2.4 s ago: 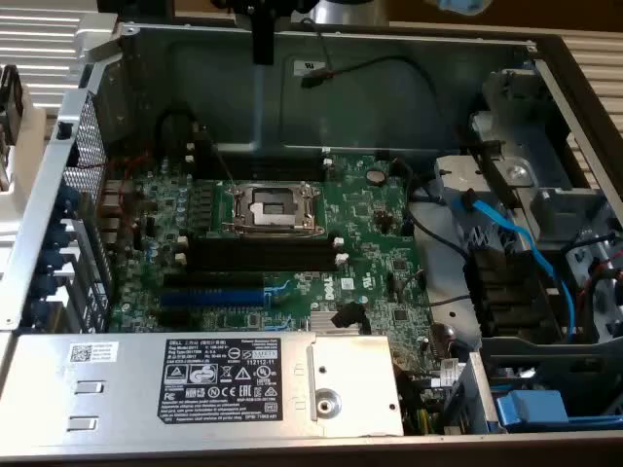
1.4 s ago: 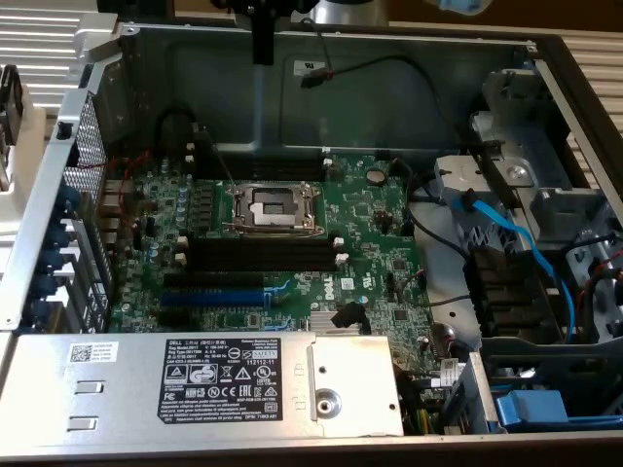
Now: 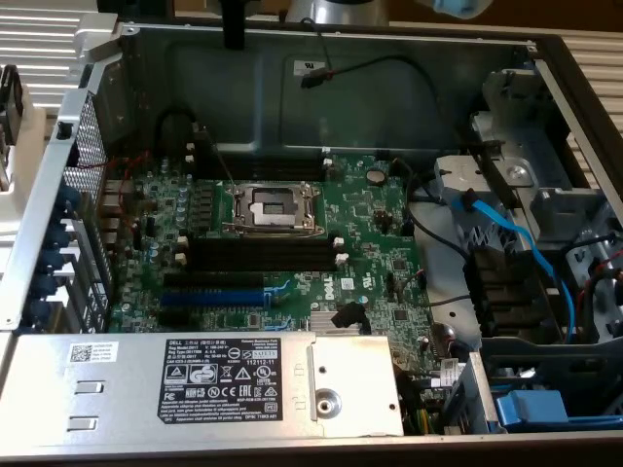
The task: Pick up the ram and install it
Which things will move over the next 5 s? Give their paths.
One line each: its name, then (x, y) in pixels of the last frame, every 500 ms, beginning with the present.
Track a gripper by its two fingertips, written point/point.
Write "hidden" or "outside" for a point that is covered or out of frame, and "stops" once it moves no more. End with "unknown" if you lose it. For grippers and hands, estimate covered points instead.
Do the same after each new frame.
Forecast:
black robot gripper: (234, 49)/(236, 38) (204, 47)/(207, 36) (175, 45)/(179, 34) (144, 43)/(149, 33) (112, 42)/(118, 31) (84, 40)/(91, 30) (60, 37)/(68, 27) (29, 38)/(37, 28) (10, 39)/(19, 29) outside outside

